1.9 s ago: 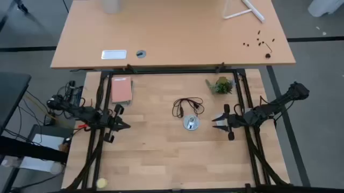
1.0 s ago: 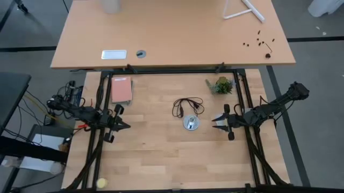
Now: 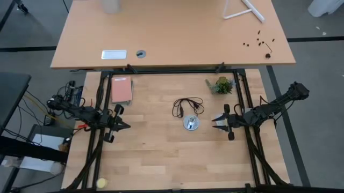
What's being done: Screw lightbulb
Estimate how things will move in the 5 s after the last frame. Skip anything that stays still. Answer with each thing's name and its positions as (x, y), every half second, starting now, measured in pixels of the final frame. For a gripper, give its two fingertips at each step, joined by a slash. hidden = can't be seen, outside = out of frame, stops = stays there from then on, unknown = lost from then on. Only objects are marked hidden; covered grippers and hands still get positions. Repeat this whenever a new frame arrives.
robot's left gripper: (130, 127)/(130, 127) (130, 127)/(130, 127) (129, 126)/(129, 126) (128, 120)/(128, 120) (130, 115)/(130, 115) (132, 110)/(132, 110) (142, 112)/(142, 112) (162, 114)/(163, 116) (186, 116)/(188, 120) (193, 123)/(194, 127) (192, 127)/(193, 132)
robot's right gripper: (212, 126)/(211, 121) (212, 126)/(211, 121) (212, 126)/(211, 121) (212, 126)/(211, 121) (212, 124)/(211, 118) (213, 127)/(213, 121) (223, 125)/(220, 120) (214, 114)/(214, 110) (220, 114)/(223, 110) (221, 114)/(224, 112) (224, 113)/(228, 110)

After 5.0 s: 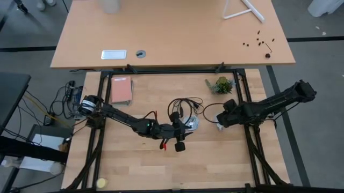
white lightbulb: (219, 122) (213, 131) (207, 139) (211, 148) (223, 154) (234, 151) (224, 153) (210, 142) (211, 126) (223, 118) (224, 115)
robot's left gripper: (192, 127)/(193, 132) (186, 138)/(187, 142) (191, 141)/(192, 148) (193, 143)/(194, 150) (194, 142)/(195, 150) (198, 142)/(199, 150) (195, 144)/(197, 151) (200, 136)/(202, 146) (204, 129)/(207, 139) (203, 131)/(206, 141) (199, 135)/(202, 145)
robot's right gripper: (224, 113)/(228, 110) (212, 125)/(216, 122) (205, 129)/(208, 126) (212, 136)/(214, 133) (230, 157)/(228, 152) (243, 150)/(244, 146) (231, 156)/(232, 153) (218, 152)/(219, 148) (220, 140)/(221, 137) (226, 124)/(228, 122) (217, 126)/(219, 123)

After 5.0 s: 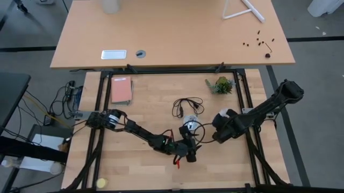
white lightbulb: (224, 115) hidden (221, 114) (221, 117) (216, 124) (207, 134) (200, 137) (196, 135) (196, 133) stops
robot's left gripper: (199, 135)/(202, 145) (199, 138)/(201, 148) (198, 141)/(201, 152) (198, 142)/(200, 152) (197, 144)/(199, 154) (195, 144)/(197, 153) (193, 141)/(196, 151) (190, 138)/(195, 146) (189, 134)/(194, 142) (191, 131)/(197, 141) (191, 127)/(198, 139)
robot's right gripper: (217, 126)/(219, 123) (227, 111)/(230, 106) (229, 105)/(232, 102) (230, 113)/(233, 109) (222, 123)/(226, 120) (215, 137)/(218, 133) (203, 141)/(205, 137) (205, 138)/(207, 134) (209, 132)/(210, 128) (204, 132)/(205, 128) (202, 136)/(202, 132)

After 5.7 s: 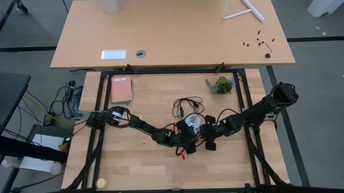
white lightbulb: (194, 131) (191, 130) hidden hidden hidden hidden hidden hidden hidden (189, 120) hidden
robot's left gripper: (194, 128)/(198, 139) (192, 129)/(195, 138) (191, 126)/(194, 135) (189, 114)/(191, 123) (190, 114)/(191, 123) (193, 114)/(194, 124) (198, 112)/(198, 122) (197, 109)/(198, 118) (194, 109)/(195, 118) (193, 112)/(194, 120) (194, 112)/(195, 121)
robot's right gripper: (201, 138)/(201, 133) (204, 137)/(204, 133) (205, 133)/(206, 128) (203, 122)/(204, 118) (204, 124)/(205, 120) (201, 117)/(202, 113) (199, 117)/(200, 113) (197, 116)/(198, 113) (197, 118)/(198, 114) (197, 120)/(198, 116) (190, 119)/(192, 116)

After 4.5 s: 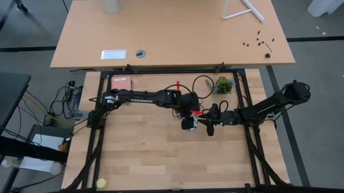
robot's left gripper: (193, 112)/(194, 120) (194, 112)/(195, 121) (197, 112)/(197, 121) (198, 116)/(197, 125) (195, 117)/(195, 126) (194, 118)/(194, 127) (194, 118)/(194, 128) (195, 119)/(195, 128) (196, 119)/(196, 128) stops
robot's right gripper: (197, 120)/(198, 116) (190, 119)/(192, 116) (195, 120)/(196, 116) (194, 123)/(195, 119) (194, 123)/(195, 120) (195, 131)/(196, 127) (193, 130)/(195, 123) (186, 130)/(188, 120) (185, 129)/(186, 122) (190, 130)/(190, 122) (188, 131)/(189, 123)

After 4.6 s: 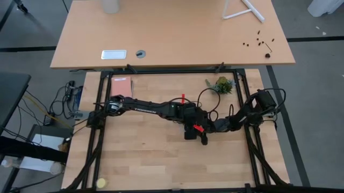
robot's left gripper: (198, 119)/(198, 128) (197, 121)/(197, 130) (196, 121)/(196, 130) (195, 121)/(195, 131) (195, 121)/(195, 130) (195, 121)/(195, 130) (197, 120)/(196, 131) (198, 120)/(197, 132) (200, 118)/(199, 130) (202, 116)/(201, 128) (207, 128)/(205, 140)

